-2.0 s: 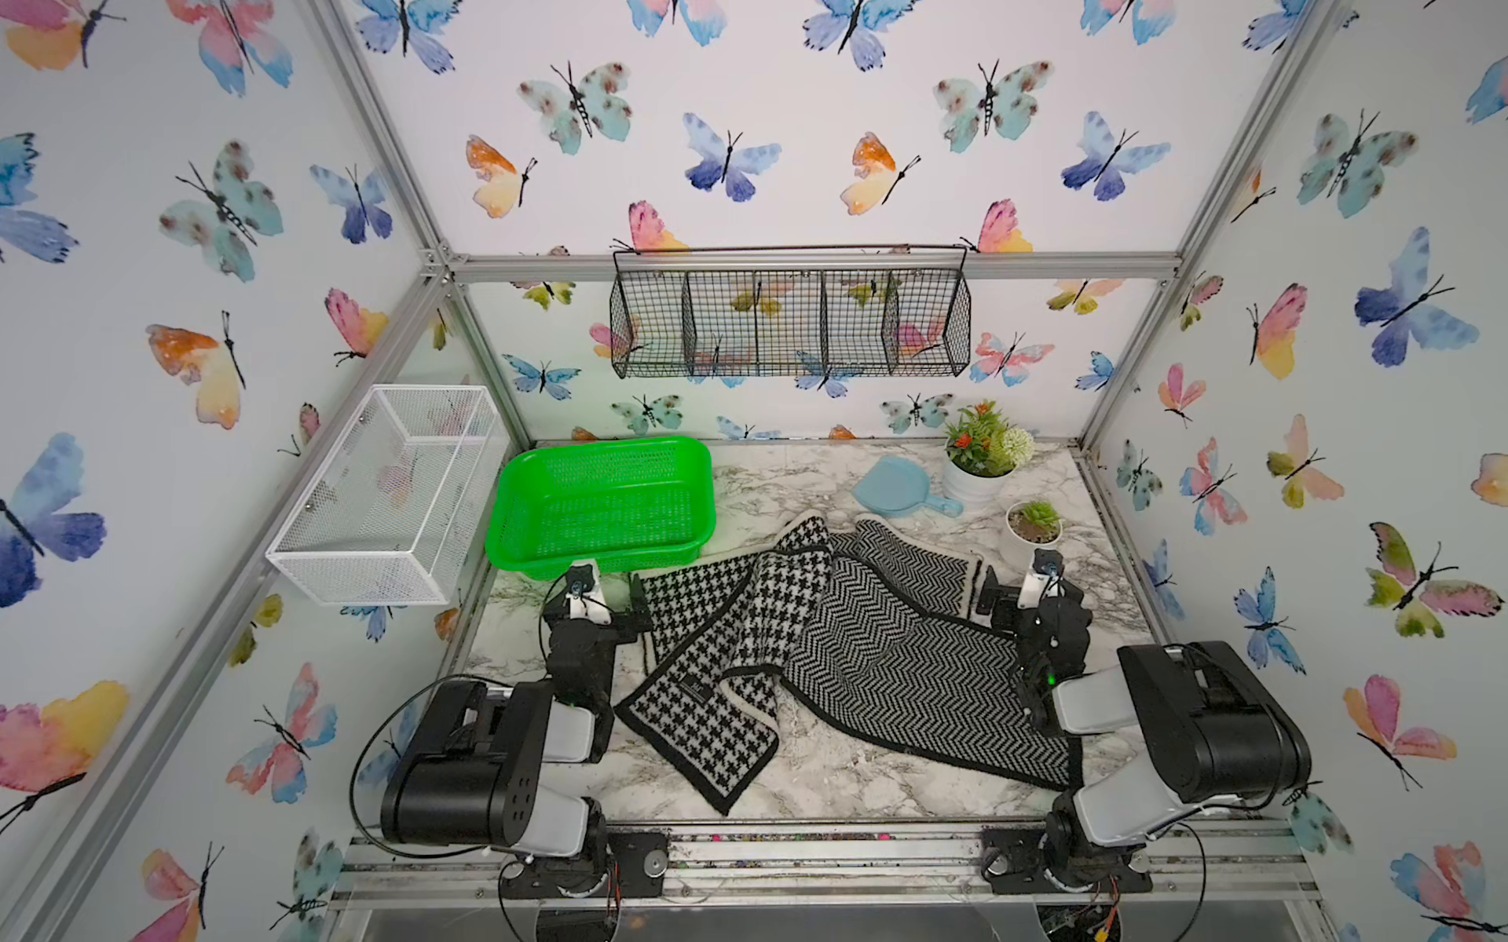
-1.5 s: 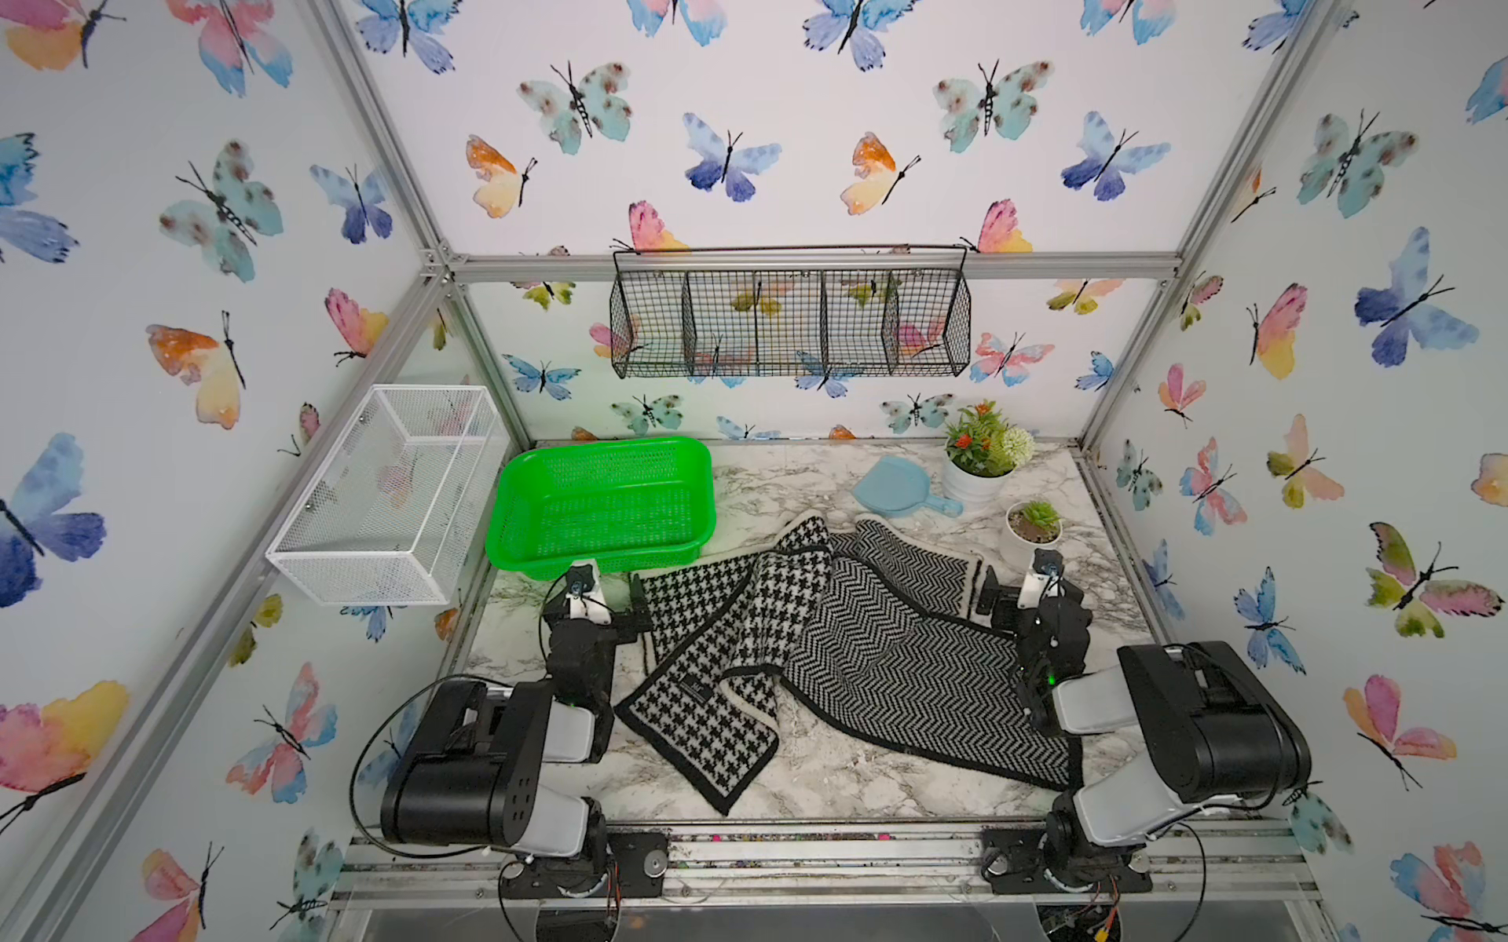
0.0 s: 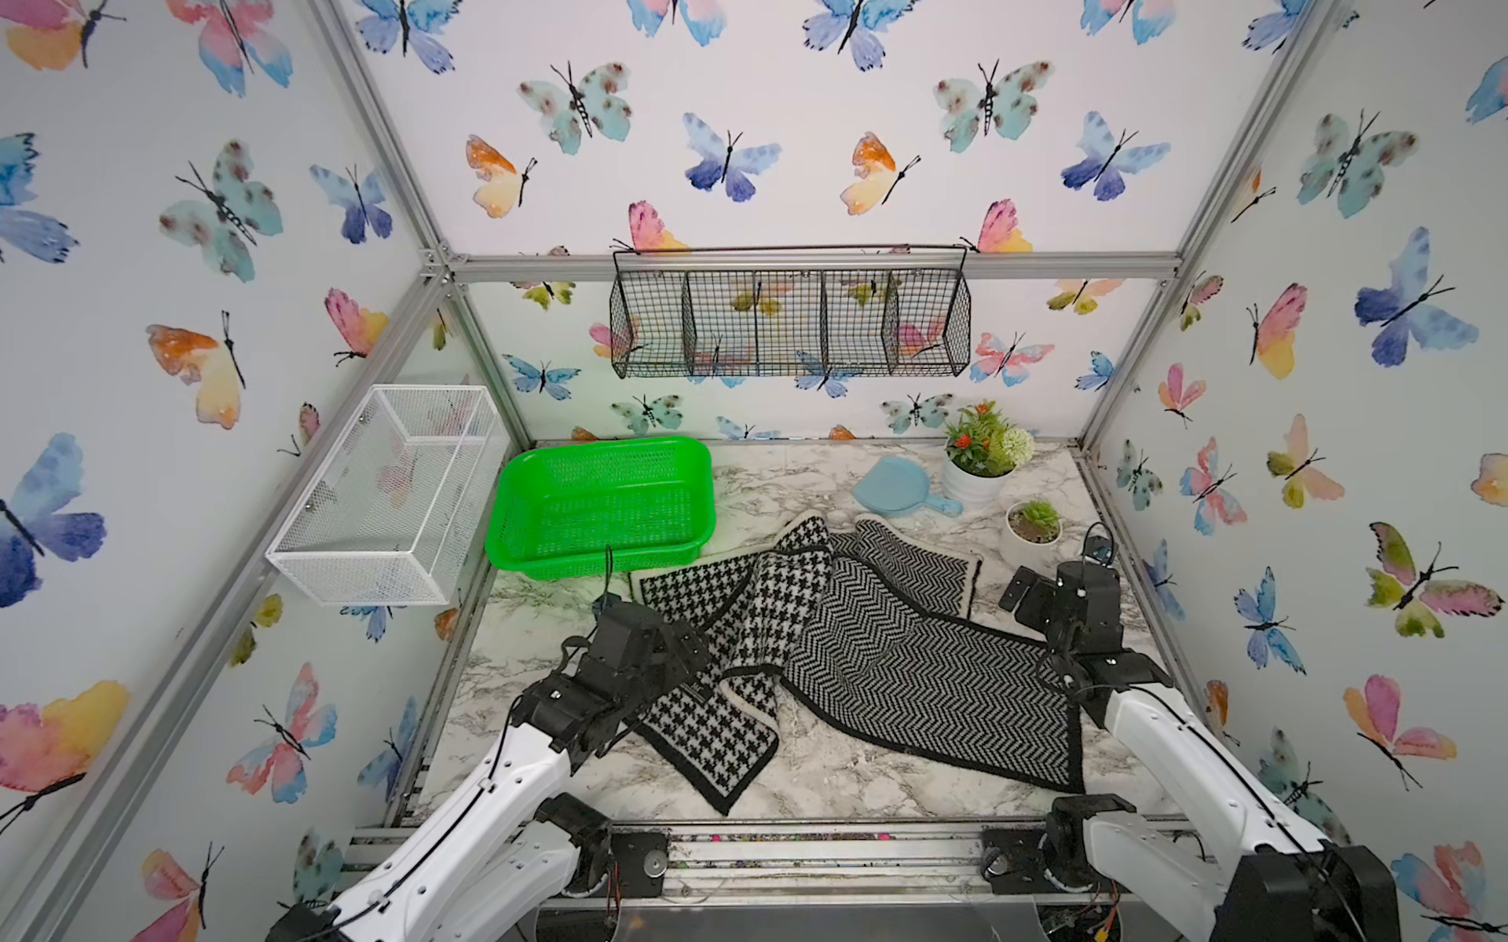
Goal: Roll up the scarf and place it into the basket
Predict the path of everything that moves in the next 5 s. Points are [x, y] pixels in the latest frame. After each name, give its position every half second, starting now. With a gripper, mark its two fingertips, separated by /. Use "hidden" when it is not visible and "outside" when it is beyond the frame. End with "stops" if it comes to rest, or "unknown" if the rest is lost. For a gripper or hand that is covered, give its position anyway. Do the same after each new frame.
black and white patterned scarf: [844, 659] [844, 659] [844, 659] [844, 659] [846, 655] [847, 650] [844, 644] [840, 637] [849, 611] [874, 585] [894, 575]
robot's left gripper: [656, 675]/[705, 639] [653, 737]/[706, 692] [645, 759]/[693, 718] [656, 753]/[675, 737] [667, 703]/[669, 701] [641, 649]/[642, 648] [637, 637]/[639, 635] [627, 623]/[629, 621] [596, 599]/[598, 597] [572, 577]/[574, 575] [543, 567]/[546, 565]
robot's right gripper: [1026, 571]/[1084, 600] [1015, 587]/[1072, 615] [1012, 586]/[1070, 613] [1009, 594]/[1067, 622] [1010, 610]/[1067, 639] [1010, 658]/[1062, 692] [1015, 688]/[1044, 709] [1029, 684]/[1029, 685] [1095, 543]/[1096, 544] [1210, 429]/[1211, 430] [1288, 341]/[1290, 342]

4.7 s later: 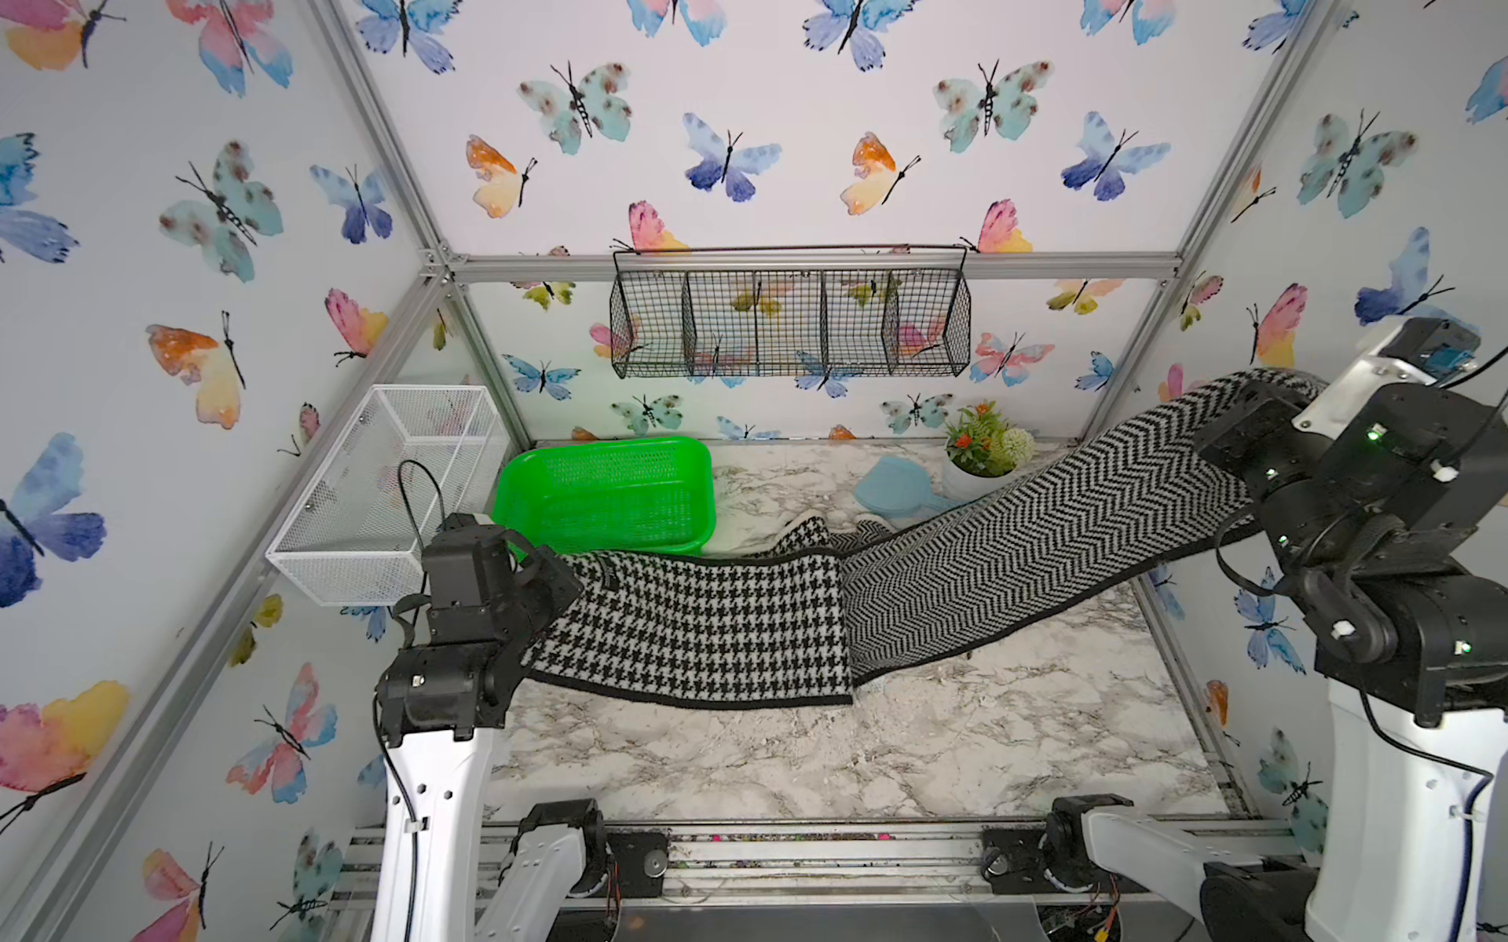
black and white patterned scarf: [886, 575] [900, 575] [881, 589] [860, 595] [861, 591] [865, 587] [853, 604] [852, 612] [894, 625] [893, 630] [880, 631]
robot's left gripper: [562, 570]/[564, 568] [538, 571]/[540, 569] [524, 599]/[533, 591] [503, 640]/[564, 593] [628, 626]/[684, 596] [840, 627]/[902, 620] [890, 621]/[950, 610] [945, 611]/[1006, 601] [1036, 636]/[1105, 632] [1082, 669]/[1151, 666] [898, 611]/[965, 610]
robot's right gripper: [1262, 386]/[1263, 387] [1339, 304]/[1340, 304] [1292, 330]/[1294, 331] [1191, 344]/[1192, 345] [1135, 336]/[1136, 337] [1147, 307]/[1148, 308] [1084, 391]/[1085, 391] [1079, 394]/[1080, 394] [1109, 370]/[1110, 370] [1081, 385]/[1082, 386] [1046, 402]/[1047, 403]

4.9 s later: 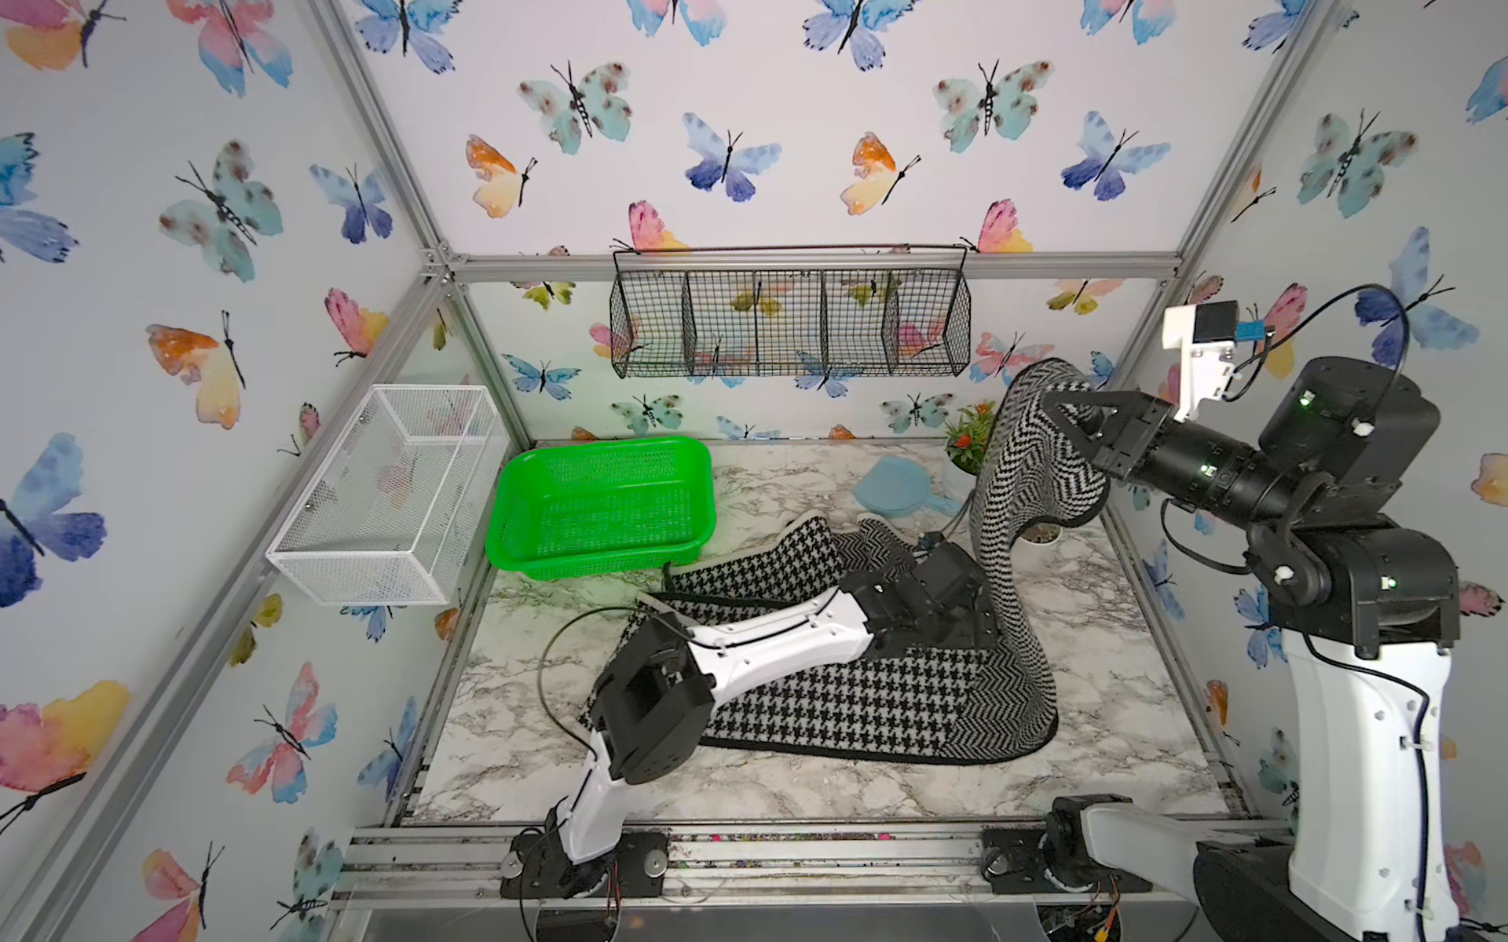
black and white patterned scarf: [881, 631] [874, 630] [855, 629] [825, 638] [824, 638] [818, 638] [805, 640] [787, 650] stops
robot's left gripper: [931, 629]/[997, 629] [730, 643]/[796, 641] [637, 665]/[705, 655] [622, 672]/[684, 670] [634, 662]/[692, 662] [614, 653]/[673, 649] [570, 634]/[631, 621] [574, 619]/[637, 601] [586, 624]/[647, 601] [581, 603]/[640, 571] [576, 597]/[634, 563]
robot's right gripper: [1051, 398]/[1052, 399] [1047, 411]/[1047, 411] [965, 430]/[965, 430] [857, 452]/[857, 452] [861, 451]/[861, 451] [860, 452]/[860, 452] [856, 454]/[856, 454] [759, 495]/[760, 495] [692, 514]/[693, 514] [666, 526]/[666, 526] [638, 543]/[638, 543]

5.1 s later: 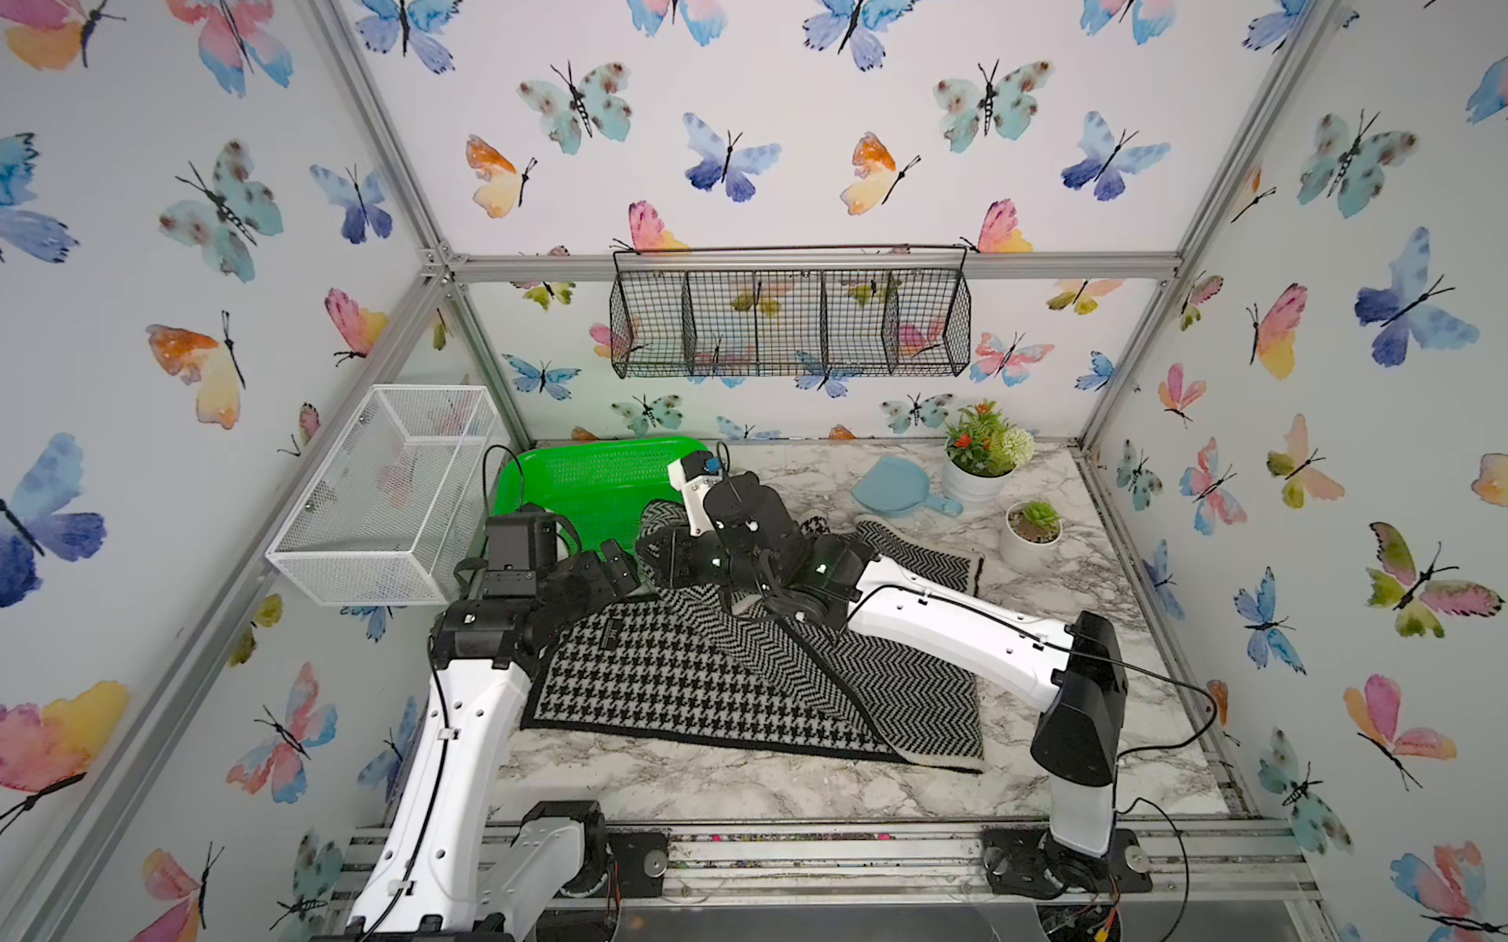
black and white patterned scarf: [778, 652] [775, 650] [775, 652] [776, 656] [778, 657] [778, 657] [780, 657] [782, 657] [784, 657] [794, 651] [810, 650]
robot's left gripper: [575, 597]/[633, 562] [572, 599]/[630, 563] [553, 597]/[613, 559] [550, 589]/[610, 551] [555, 590]/[615, 553] [548, 585]/[610, 549] [586, 594]/[642, 563] [632, 604]/[686, 579] [636, 613]/[689, 588] [644, 631]/[697, 607] [706, 646]/[762, 629]
robot's right gripper: [633, 543]/[635, 543] [615, 532]/[616, 532] [613, 558]/[614, 558] [601, 611]/[602, 611] [566, 636]/[600, 640] [589, 626]/[638, 622] [851, 590]/[905, 597] [937, 661]/[985, 675] [952, 679]/[955, 680] [969, 650]/[970, 650] [999, 618]/[1000, 618]

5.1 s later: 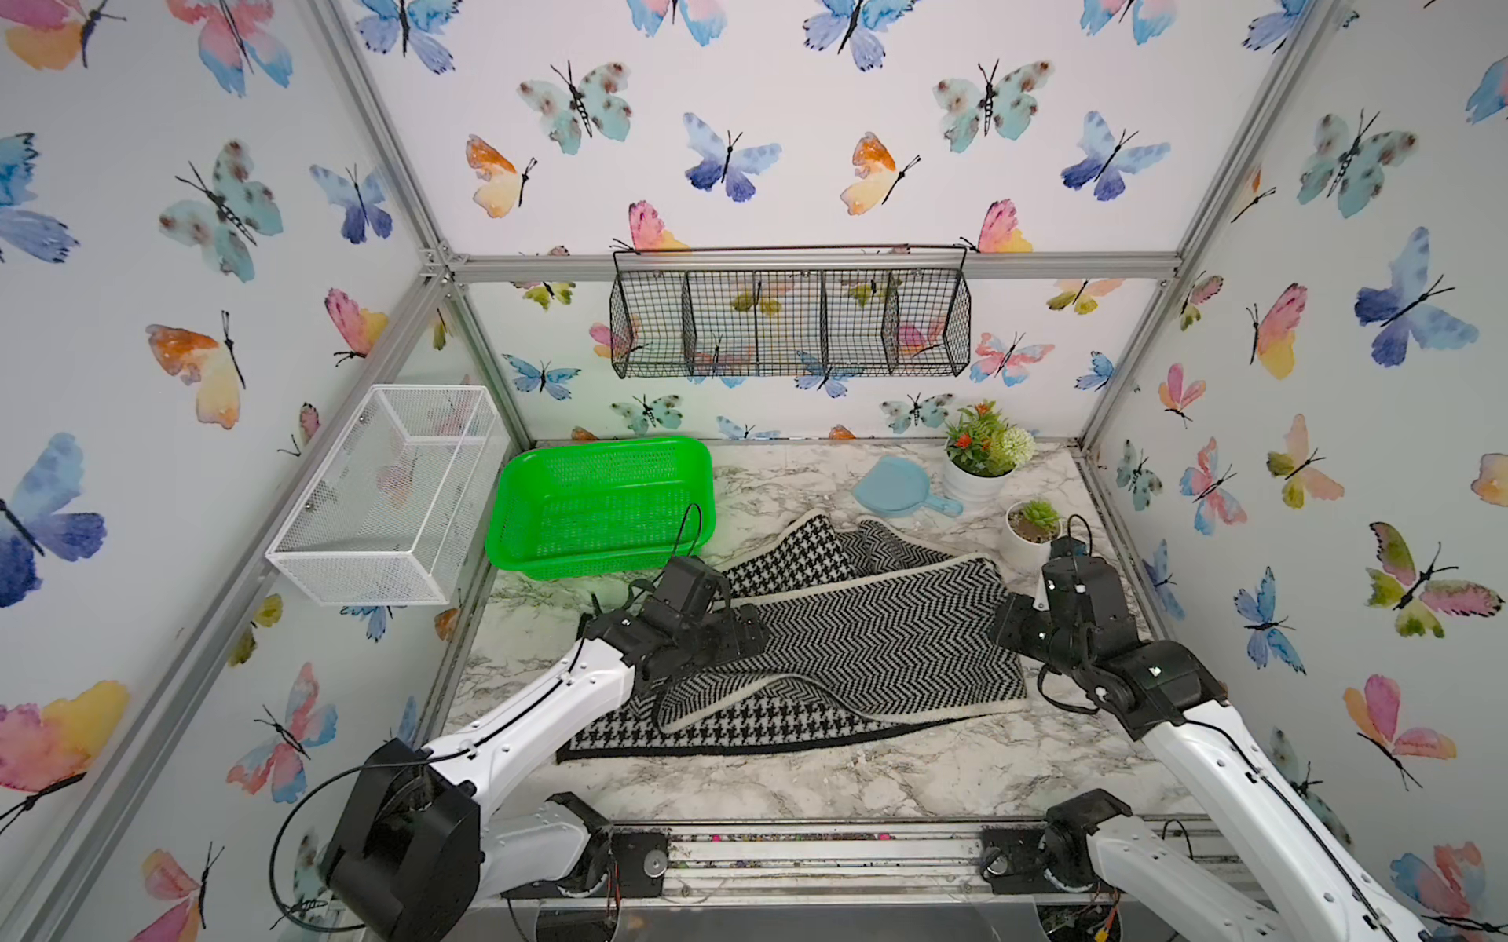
black and white patterned scarf: [813, 650] [832, 643] [845, 639] [848, 636] [846, 636] [844, 636] [858, 626] stops
robot's left gripper: [711, 651]/[766, 633] [685, 676]/[743, 657] [655, 683]/[717, 662] [697, 640]/[756, 621] [715, 668]/[772, 655] [680, 707]/[739, 686] [670, 673]/[729, 649] [671, 692]/[730, 668] [621, 702]/[676, 665] [630, 692]/[678, 660] [647, 657]/[650, 655]
robot's right gripper: [1005, 608]/[1006, 609] [1038, 581]/[1039, 582] [1051, 571]/[1052, 571] [1050, 558]/[1051, 559] [1044, 554]/[1045, 555] [1039, 553]/[1040, 553] [1052, 522]/[1052, 522] [1072, 522]/[1073, 523] [1062, 527]/[1063, 527] stops

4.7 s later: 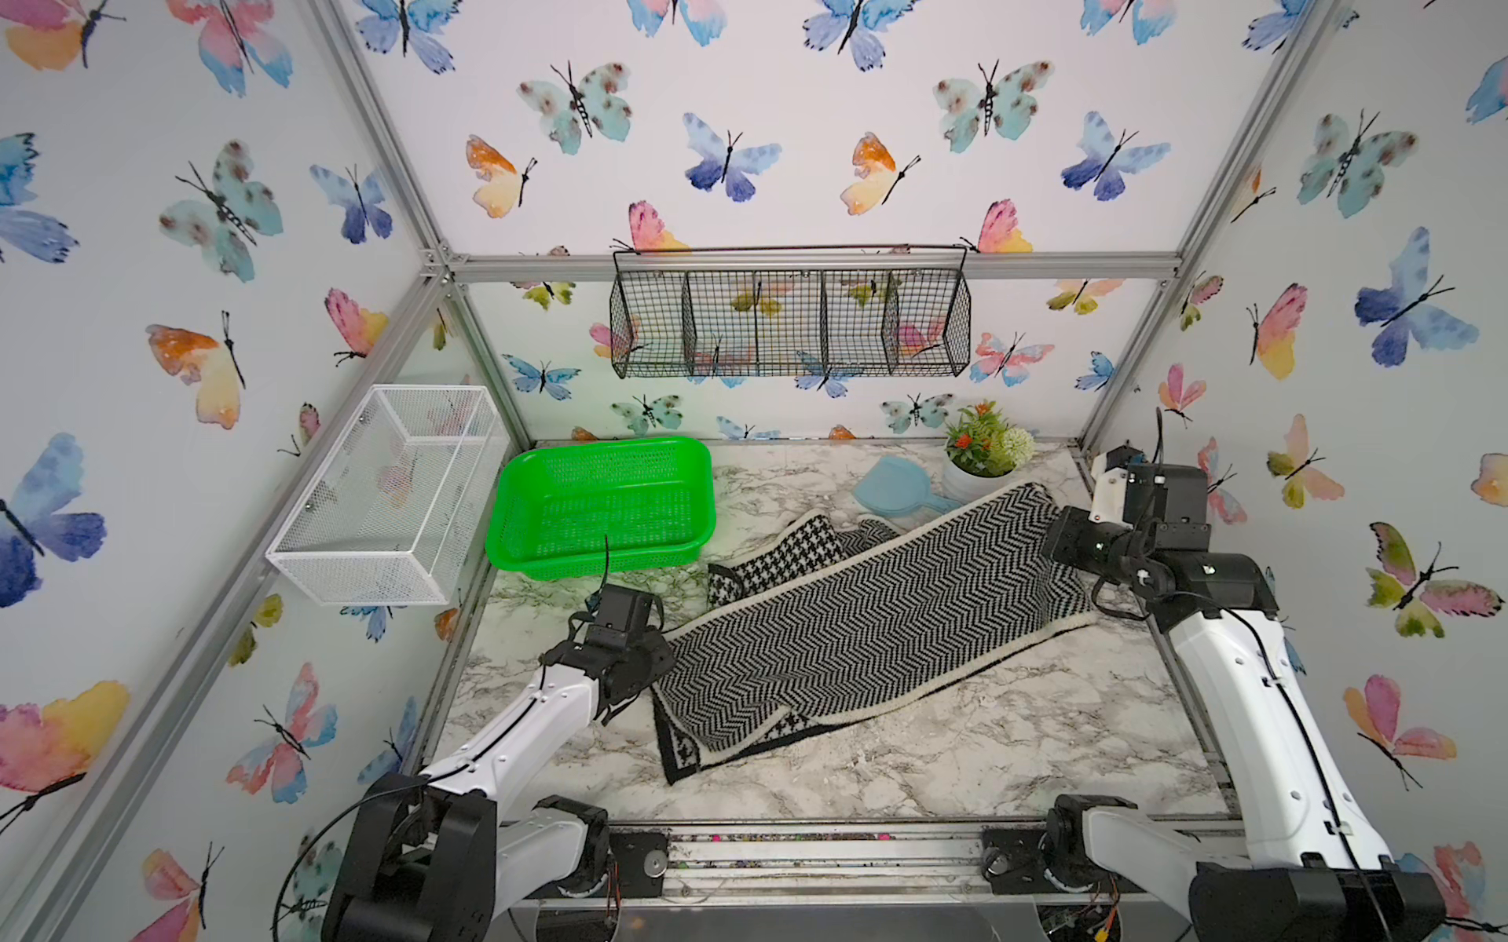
black and white patterned scarf: [870, 619] [864, 619] [857, 619] [861, 617] [867, 616] [871, 621] [876, 626] [871, 628] [860, 630] [845, 633] [833, 638]
robot's left gripper: [644, 669]/[663, 656] [644, 656]/[646, 654] [625, 627]/[627, 626] [602, 662]/[651, 623] [749, 625]/[802, 607] [922, 648]/[981, 643] [918, 671]/[979, 669] [826, 703]/[886, 697] [767, 732]/[825, 720] [722, 754]/[777, 735] [714, 770]/[750, 757]
robot's right gripper: [1056, 526]/[1057, 527] [1055, 528]/[1056, 528] [1056, 528]/[1057, 528] [1057, 527]/[1058, 527] [1049, 492]/[1050, 493] [1048, 502]/[1049, 502] [1029, 519]/[1029, 520] [981, 535]/[982, 535] [961, 525]/[961, 525] [924, 529]/[925, 529] [877, 545]/[878, 545]

